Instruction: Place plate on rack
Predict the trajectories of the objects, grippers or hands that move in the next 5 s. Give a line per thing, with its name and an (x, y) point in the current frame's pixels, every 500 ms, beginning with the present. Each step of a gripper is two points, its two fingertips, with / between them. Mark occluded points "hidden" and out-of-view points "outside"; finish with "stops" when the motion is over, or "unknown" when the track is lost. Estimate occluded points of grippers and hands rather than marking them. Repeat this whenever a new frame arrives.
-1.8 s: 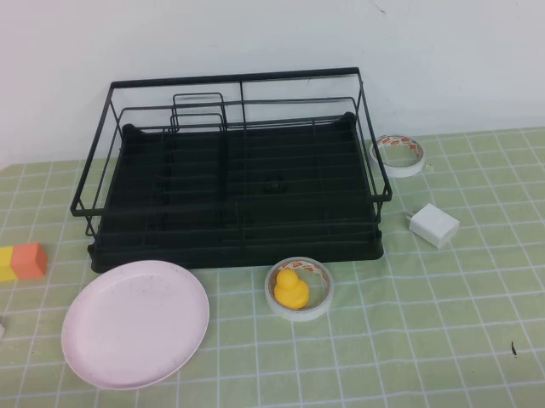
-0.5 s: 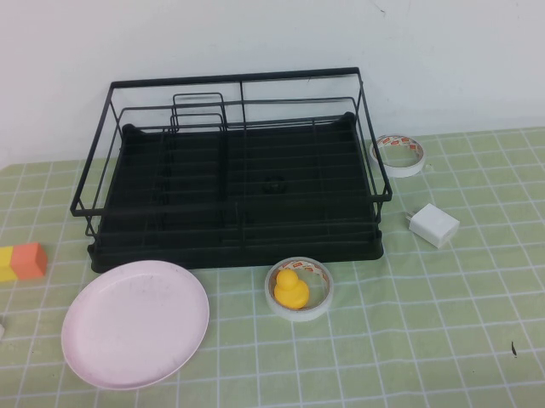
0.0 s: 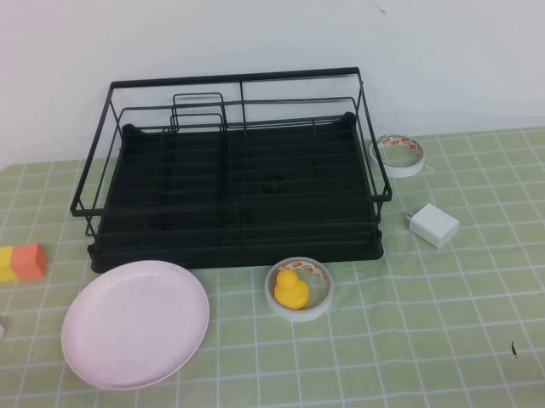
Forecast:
pink plate: (135, 325) (135, 325) (135, 325) (135, 325) (135, 325) (135, 325) (135, 325) (135, 325) (135, 325) (122, 324) (108, 325)
robot's right gripper: outside outside outside outside (455, 276)/(455, 276) (287, 295)/(287, 295) (214, 306)/(215, 306) (202, 309)/(222, 317) (192, 341)/(213, 348) (172, 326)/(192, 332) (180, 324)/(180, 324)

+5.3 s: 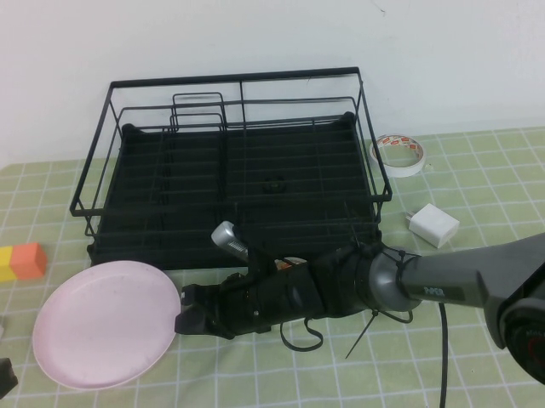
pink plate: (106, 325) (106, 325) (106, 325) (106, 325) (106, 325) (110, 326) (129, 333) (148, 339) (162, 323) (168, 272) (174, 221)
robot's left gripper: outside (3, 323)/(3, 323) (39, 300)/(39, 300) (39, 295)/(39, 295) (40, 289)/(40, 289) (40, 285)/(40, 285) (44, 283)/(44, 283) (58, 277)/(58, 277) (36, 244)/(36, 244) (55, 216)/(78, 201) (68, 211)/(105, 185)
robot's right gripper: (180, 324)/(180, 324) (185, 328)/(185, 328) (188, 348)/(188, 348) (172, 318)/(194, 317) (167, 311)/(193, 308) (163, 322)/(186, 320) (170, 317)/(175, 317) (192, 315)/(193, 314) (218, 271)/(218, 270) (246, 182)/(247, 182) (267, 107)/(268, 106)

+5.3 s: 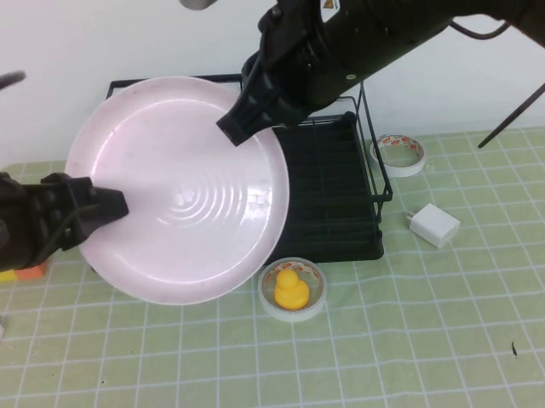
pink plate: (177, 190) (204, 172) (197, 148) (137, 104) (154, 87) (174, 71) (172, 93) (187, 104) (192, 115) (192, 120) (192, 120)
robot's left gripper: (113, 207)/(132, 195) (128, 167)/(129, 167) (116, 136)/(117, 136) (39, 57)/(40, 57) (114, 14)/(115, 15) outside (162, 20)/(170, 31) (169, 17)/(197, 46) (182, 62)/(208, 85) (179, 48)/(209, 67) (188, 108)/(192, 110)
robot's right gripper: (248, 109)/(249, 108) (240, 106)/(263, 85) (225, 87)/(260, 57) (358, 60)/(379, 28) (445, 18)/(445, 18) outside outside outside outside outside (483, 15)/(483, 15)

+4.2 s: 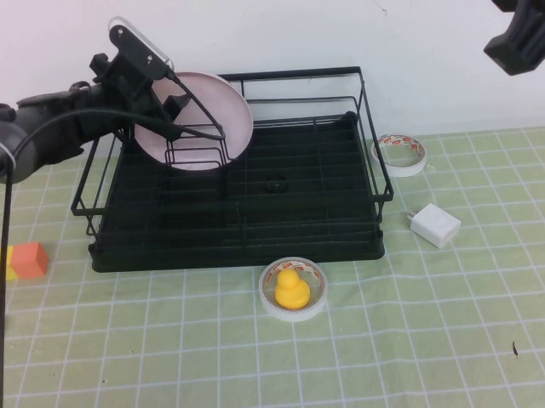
robot's left gripper: (179, 62)/(205, 85) (197, 79)/(223, 98) (149, 94)/(150, 95) outside outside outside outside outside outside outside outside
robot's right gripper: outside outside (532, 47)/(532, 47) outside outside outside stops

